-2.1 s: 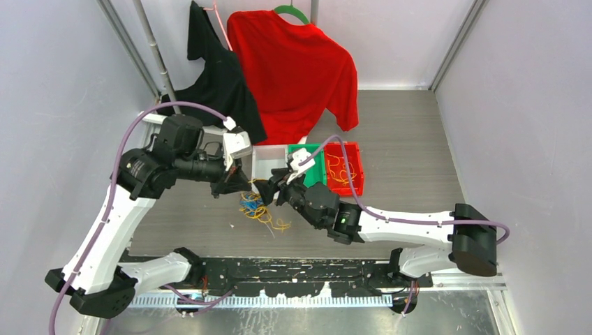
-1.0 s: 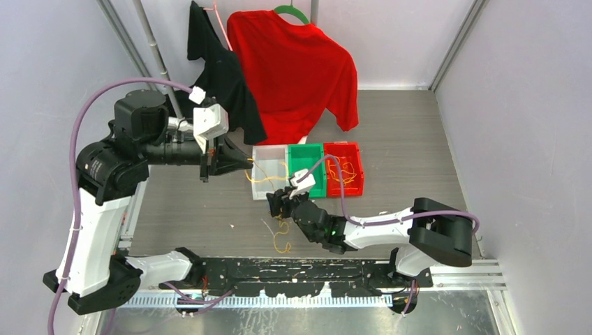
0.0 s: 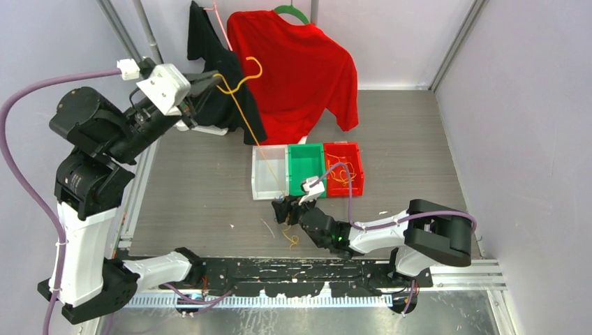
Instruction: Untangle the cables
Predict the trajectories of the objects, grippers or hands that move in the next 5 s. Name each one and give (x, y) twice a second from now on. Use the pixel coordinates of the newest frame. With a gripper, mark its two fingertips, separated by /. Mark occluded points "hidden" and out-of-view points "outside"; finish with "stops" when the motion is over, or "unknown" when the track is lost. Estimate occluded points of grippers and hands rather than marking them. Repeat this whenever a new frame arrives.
yellow cable: (242, 103) (228, 92) (229, 122) (236, 138) (249, 173) (259, 203) (266, 197) (264, 194) (254, 194) (243, 193) (245, 191)
yellow cable: (290, 232) (266, 195) (248, 209) (271, 225) (263, 224) (261, 226) (249, 225) (247, 224) (252, 225) (257, 229) (250, 224)
blue cable: (288, 212) (261, 187) (236, 200) (258, 214) (254, 213) (259, 215) (251, 213) (248, 213) (249, 216) (252, 222) (252, 220)
brown cable: hidden (263, 188) (240, 200) (262, 218) (253, 214) (258, 217) (247, 217) (242, 217) (244, 219) (247, 226) (245, 223)
robot's left gripper: (217, 71)/(218, 72) (200, 65)/(201, 66) (219, 100)/(220, 100) (212, 113)/(212, 114) (219, 137)/(234, 156) (244, 185)/(252, 207) (251, 191)/(257, 208) (253, 196)/(255, 200) (252, 196)/(253, 197) (255, 209)/(255, 210) (258, 201)/(258, 202)
robot's right gripper: (274, 201)/(289, 196) (272, 212)/(290, 204) (243, 202)/(261, 186) (243, 191)/(249, 186) (250, 187)/(250, 186) (246, 185)/(246, 185) (235, 181)/(235, 181) (232, 180)/(232, 180) (230, 181)/(239, 175) (256, 188)/(266, 179) (259, 218)/(268, 203)

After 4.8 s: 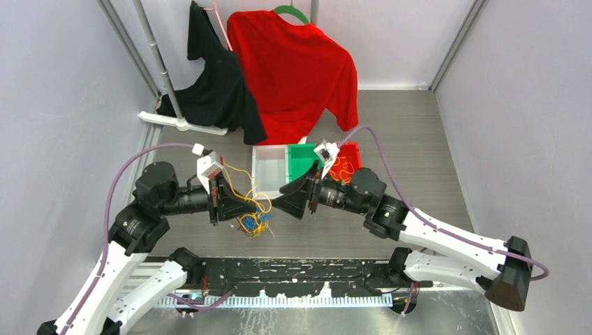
yellow cable: (245, 192) (244, 189) (242, 185) (243, 191) (241, 196) (235, 191) (228, 169) (220, 147) (218, 150) (216, 158) (214, 162)
yellow cable: (253, 224) (242, 223) (238, 224) (249, 228) (251, 230) (245, 237) (250, 221) (256, 203) (258, 203) (235, 209) (227, 220)
blue cable: (254, 221) (247, 216) (243, 216) (253, 222) (259, 224) (255, 228) (259, 215) (264, 200) (267, 201) (241, 210) (232, 223)
brown cable: (248, 225) (238, 220) (236, 219) (252, 223) (259, 225) (251, 232) (259, 217) (269, 200) (273, 201) (245, 213) (235, 228)
robot's left gripper: (257, 205)/(257, 206) (257, 195)/(259, 199) (258, 189)/(258, 189) (252, 175)/(253, 175) (254, 174)/(255, 175) (249, 169)/(249, 170) (238, 144)/(238, 146) (216, 103)/(217, 104) (217, 114)/(218, 115) (224, 122)/(224, 123) (220, 124)/(220, 125)
robot's right gripper: (271, 202)/(279, 190) (250, 216)/(253, 211) (251, 216)/(252, 214) (259, 225)/(268, 214) (250, 215)/(262, 198) (238, 206)/(246, 197) (241, 210)/(249, 202) (253, 219)/(265, 208) (259, 219)/(273, 205) (250, 209)/(263, 197) (241, 217)/(252, 205)

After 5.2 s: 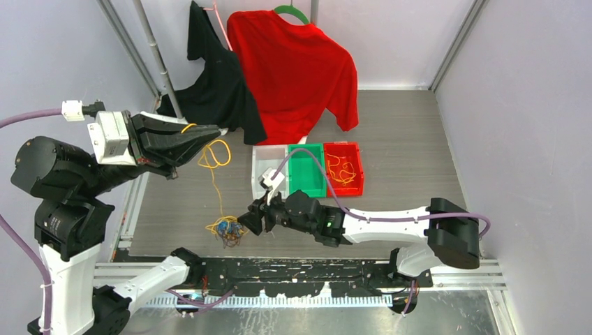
yellow cable: (214, 164) (217, 166) (227, 173) (247, 206) (247, 213) (246, 217) (248, 214) (248, 209) (247, 207) (247, 196) (241, 174)
yellow cable: (223, 226) (225, 218) (238, 220) (251, 227) (248, 225) (244, 223) (243, 215) (229, 224) (229, 235) (239, 234) (239, 212)
blue cable: (228, 230) (232, 222) (244, 225) (253, 223) (250, 223) (247, 222) (249, 214) (238, 220) (244, 234) (258, 241) (258, 236)
brown cable: (231, 235) (233, 229) (245, 232) (254, 226) (251, 226) (247, 226) (250, 218) (244, 227) (250, 238) (262, 242) (261, 237)
robot's left gripper: (222, 125)/(222, 126) (226, 132)/(227, 133) (227, 132)/(227, 134) (244, 184)/(249, 202) (244, 208)/(245, 222) (243, 213)/(243, 214) (249, 194)/(249, 194) (252, 190)/(252, 191) (252, 187)/(252, 188) (250, 176)/(250, 177) (247, 159)/(247, 160)
robot's right gripper: (238, 219)/(247, 208) (234, 218)/(242, 209) (239, 216)/(239, 216) (244, 209)/(244, 209) (241, 209)/(241, 208) (234, 208)/(243, 195) (270, 212)/(281, 199) (250, 213)/(261, 201) (242, 213)/(252, 201) (245, 223)/(256, 211) (234, 211)/(245, 201)

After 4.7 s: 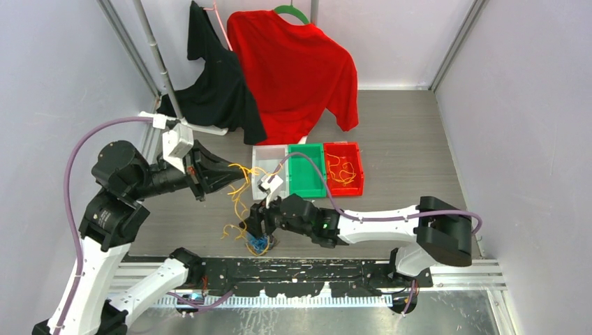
yellow cable: (246, 188) (236, 161) (214, 164) (201, 129) (201, 130) (247, 199) (250, 206) (254, 212) (257, 215) (256, 209) (252, 197)
yellow cable: (240, 230) (239, 195) (235, 197) (229, 175) (239, 179) (269, 212) (265, 216) (261, 220) (257, 221) (254, 217) (249, 212)
blue cable: (258, 243) (258, 228) (269, 241) (275, 241) (281, 233) (294, 231) (286, 230) (279, 229) (279, 229) (281, 225) (267, 215)
brown cable: (263, 243) (259, 231) (270, 243) (272, 244) (276, 237) (288, 235) (282, 234) (275, 234) (275, 234) (278, 230) (267, 221)
robot's left gripper: (248, 169)/(249, 170) (238, 143)/(238, 144) (198, 128)/(199, 130) (161, 65)/(162, 67) (170, 71)/(172, 72) (218, 168)/(232, 196) (247, 188)/(247, 215) (257, 189)/(262, 209) (260, 198)/(260, 199) (258, 195)/(258, 195) (253, 179)/(254, 180)
robot's right gripper: (240, 224)/(251, 212) (240, 212)/(251, 203) (261, 219)/(272, 212) (273, 217)/(286, 210) (285, 214)/(289, 212) (280, 202)/(280, 202) (259, 217)/(260, 216) (255, 206)/(255, 205) (256, 203)/(257, 202) (266, 213)/(274, 205) (269, 215)/(281, 204)

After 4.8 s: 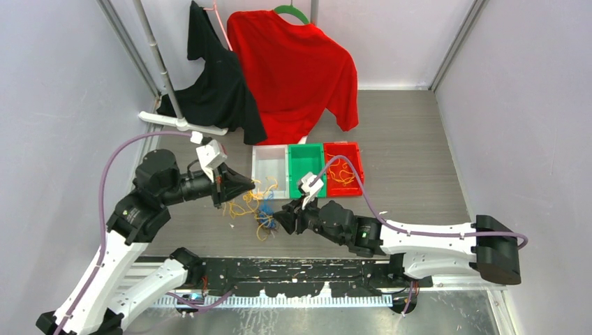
yellow cable: (252, 201) (253, 188) (244, 174) (235, 160) (304, 134) (344, 129) (360, 139) (351, 161) (346, 178) (347, 180) (342, 175)
robot's left gripper: (255, 183)/(255, 184) (249, 170)/(249, 171) (209, 143)/(209, 145) (221, 133)/(221, 134) (299, 96)/(300, 97) (363, 85)/(363, 86) (363, 103)/(363, 104) (352, 119)/(352, 119) (345, 157)/(345, 157) (337, 154)/(339, 172) (273, 132)/(280, 155)
robot's right gripper: (273, 214)/(281, 207) (247, 205)/(262, 192) (241, 194)/(254, 184) (243, 171)/(243, 171) (337, 144)/(337, 144) (383, 150)/(384, 150) (390, 154)/(391, 154) (392, 157)/(392, 157) (393, 161)/(394, 161) (389, 164)/(389, 164) (354, 174)/(355, 174)

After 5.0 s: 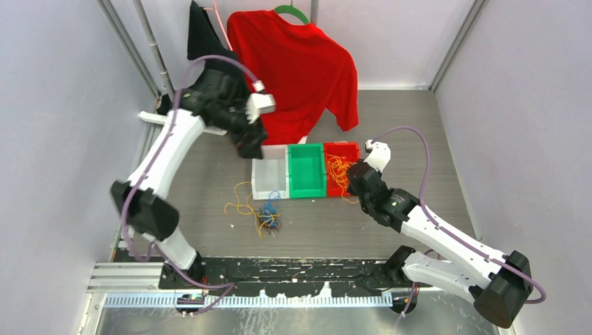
yellow cable: (248, 207) (248, 207) (248, 207) (248, 207) (248, 207) (248, 207) (246, 191) (246, 174) (242, 165) (237, 148) (240, 170)
blue cable: (269, 213) (269, 213) (269, 213) (269, 213) (269, 213) (269, 213) (269, 213) (269, 214) (258, 217) (257, 210) (269, 221)
brown cable: (268, 221) (268, 221) (268, 221) (268, 221) (268, 221) (268, 221) (268, 221) (267, 220) (256, 212) (255, 209) (262, 223)
robot's left gripper: (258, 135)/(266, 158) (228, 187)/(234, 204) (226, 187)/(233, 202) (226, 185)/(231, 196) (227, 184)/(232, 197) (237, 182)/(242, 193) (243, 187)/(243, 187) (234, 141)/(234, 142) (231, 139)/(231, 140) (223, 114)/(224, 115) (207, 100)/(208, 101)
robot's right gripper: (353, 176)/(355, 177) (347, 196)/(358, 200) (350, 200)/(360, 205) (352, 185)/(352, 185) (345, 177)/(345, 177) (332, 154)/(347, 158) (327, 158)/(341, 161) (269, 176)/(289, 163) (235, 181)/(250, 166) (225, 186)/(238, 172) (239, 198)/(251, 188)

